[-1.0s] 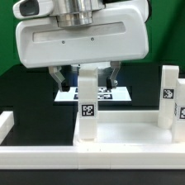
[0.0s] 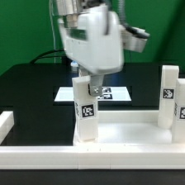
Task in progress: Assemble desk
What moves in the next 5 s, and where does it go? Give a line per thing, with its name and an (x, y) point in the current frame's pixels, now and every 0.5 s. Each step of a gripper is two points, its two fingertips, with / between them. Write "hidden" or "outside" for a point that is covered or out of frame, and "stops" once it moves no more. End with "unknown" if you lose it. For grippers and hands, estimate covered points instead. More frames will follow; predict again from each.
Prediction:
gripper: (90, 90)/(95, 94) (93, 91)/(92, 95) (76, 92)/(101, 97) (71, 92)/(109, 92) (80, 92)/(96, 93) (93, 92)/(96, 96) (91, 93)/(90, 98) (81, 96)/(102, 101) (67, 86)/(105, 84) (78, 86)/(93, 86) (88, 86)/(90, 90)

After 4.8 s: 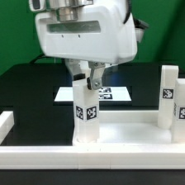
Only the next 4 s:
gripper: (85, 86)/(93, 89) (90, 86)/(88, 90) (89, 86)/(102, 93) (79, 88)/(108, 91) (71, 92)/(104, 91) (80, 90)/(94, 92) (91, 90)/(89, 95) (92, 90)/(86, 95) (95, 86)/(84, 96)

